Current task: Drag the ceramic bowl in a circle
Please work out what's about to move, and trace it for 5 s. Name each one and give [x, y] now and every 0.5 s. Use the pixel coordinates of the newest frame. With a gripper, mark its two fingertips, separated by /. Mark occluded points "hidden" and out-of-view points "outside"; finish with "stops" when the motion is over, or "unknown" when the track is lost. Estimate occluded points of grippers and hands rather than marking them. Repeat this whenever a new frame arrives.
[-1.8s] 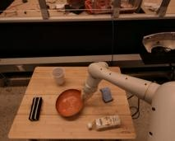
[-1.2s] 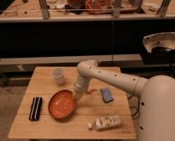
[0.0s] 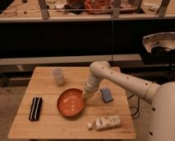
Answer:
orange ceramic bowl: [71, 103] [64, 113] [58, 114] [61, 103] [72, 105] [66, 109] [60, 114] [64, 111] [71, 104] [81, 102] [84, 105]
robot's right gripper: [85, 102]/[84, 102] [79, 109]/[78, 109] [71, 108]/[70, 108] [75, 99]/[74, 99] [86, 104]/[84, 104] [83, 112]/[82, 112] [73, 110]/[72, 110] [72, 102]/[71, 102] [80, 99]/[79, 99] [95, 103]/[94, 102] [99, 106]/[98, 105]

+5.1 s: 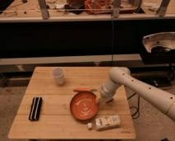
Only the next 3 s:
orange ceramic bowl: [84, 106] [68, 110] [63, 111] [63, 107] [66, 108] [68, 110] [69, 111]
robot's right gripper: [98, 106]/[97, 105] [83, 106]/[81, 106] [76, 107]/[75, 107] [76, 99]/[75, 99] [83, 96]/[82, 96] [85, 104]/[84, 104] [77, 108]/[76, 108]

